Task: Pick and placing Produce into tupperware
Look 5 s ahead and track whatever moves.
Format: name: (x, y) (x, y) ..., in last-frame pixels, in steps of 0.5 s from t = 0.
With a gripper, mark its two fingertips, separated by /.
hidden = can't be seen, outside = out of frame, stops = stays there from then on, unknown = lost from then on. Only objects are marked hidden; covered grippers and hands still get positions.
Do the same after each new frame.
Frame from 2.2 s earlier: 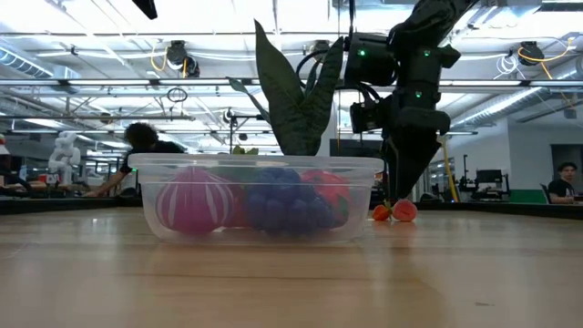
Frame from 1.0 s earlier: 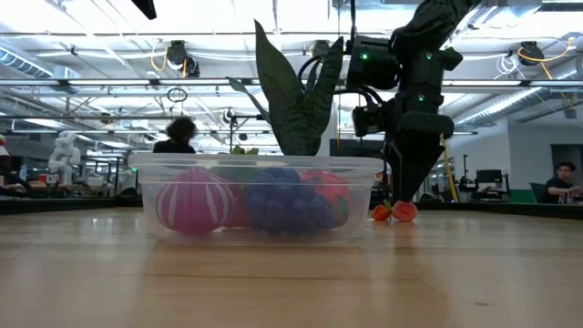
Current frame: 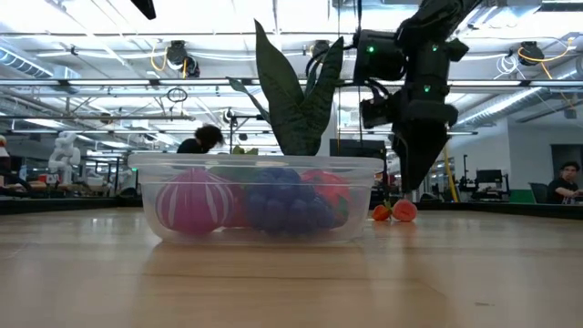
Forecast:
robot's right gripper: (413, 192)/(408, 194) (426, 162)/(424, 169) (429, 185)/(432, 195) (413, 183)/(415, 195) (410, 174)/(408, 182) (403, 181)/(401, 188) (402, 199)/(401, 202) (400, 204)/(400, 207) (404, 210)/(405, 213) stops

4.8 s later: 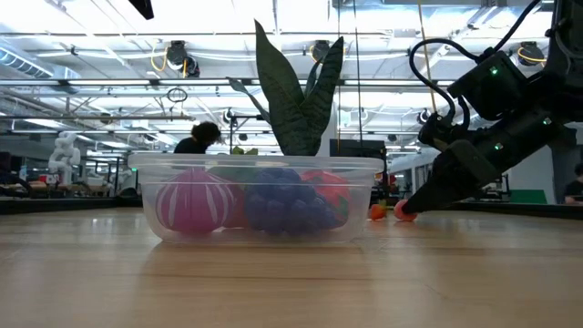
pink toy peach: (406, 210) (416, 193) (427, 178) (439, 169) (462, 164) (483, 172) (493, 195) (512, 208) (518, 197) (526, 207) (529, 216)
red toy strawberry: (378, 211) (383, 198) (389, 185) (399, 175) (415, 175) (435, 187) (445, 211) (455, 217) (456, 207) (463, 214) (465, 219)
robot's right gripper: (404, 210)/(405, 212) (404, 200)/(404, 202) (424, 177)/(423, 180) (435, 164)/(433, 168) (457, 160)/(453, 167) (481, 167)/(476, 176) (490, 189)/(486, 197) (500, 196)/(496, 206) (527, 208)/(521, 219) (527, 216)/(524, 227) (527, 205)/(522, 222)

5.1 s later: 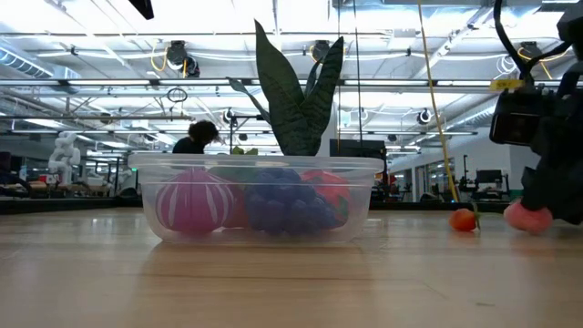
pink toy peach: (528, 216) (522, 220) (524, 220) (512, 219) (499, 219) (492, 219) (490, 219) (488, 219) stops
robot's right gripper: (527, 205)/(522, 222) (515, 197)/(511, 211) (524, 198)/(518, 218) (525, 218)/(520, 236) (522, 221)/(520, 230) (519, 208)/(514, 223) (505, 196)/(499, 216) (482, 179)/(471, 195) (480, 202)/(468, 208) (474, 173)/(460, 184) (484, 173)/(468, 186)

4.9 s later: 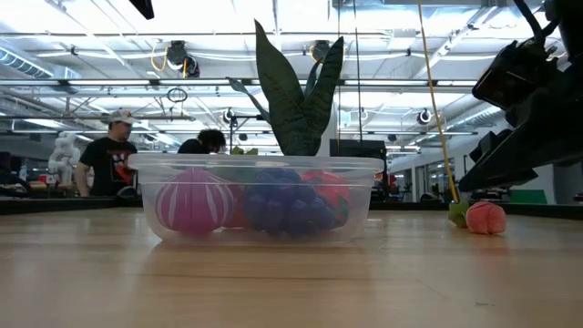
robot's right gripper: (477, 172)/(463, 185) (490, 183)/(474, 195) (477, 182)/(463, 196) (466, 160)/(450, 174) (464, 162)/(450, 177) (476, 179)/(455, 195) (483, 218)/(461, 230) (483, 225)/(462, 237) (508, 244)/(485, 255) (520, 252)/(497, 262) (520, 259)/(498, 267)

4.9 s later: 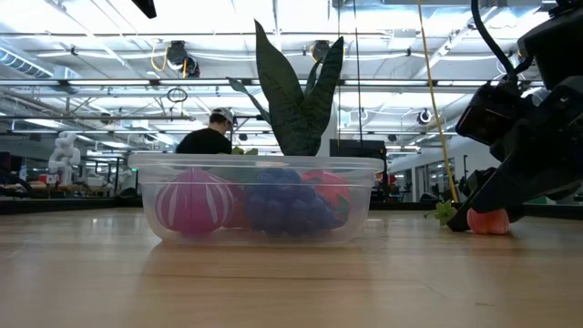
pink toy peach: (487, 219) (487, 219) (487, 219) (487, 219) (485, 218) (475, 195) (447, 148) (399, 118) (352, 88) (322, 102) (321, 141)
robot's right gripper: (518, 254)/(496, 264) (518, 260)/(497, 267) (497, 226)/(474, 238) (490, 217)/(469, 230) (488, 220)/(471, 231) (484, 215)/(474, 222) (446, 123)/(435, 135) (368, 81)/(362, 91) (341, 80)/(337, 93) (308, 83)/(303, 100) (318, 144)/(314, 152)

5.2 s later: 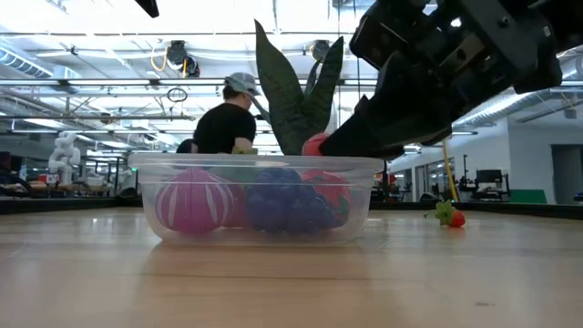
pink toy peach: (326, 155) (334, 175) (343, 196) stops
robot's right gripper: (322, 154)/(318, 161) (324, 150)/(317, 164) (328, 71)/(317, 92) (435, 177)/(424, 180) (459, 210)/(449, 207) (459, 216)/(451, 210) (452, 203)/(444, 200) (464, 180)/(455, 178) (476, 199)/(463, 194) (470, 213)/(457, 209) (467, 217)/(455, 213)

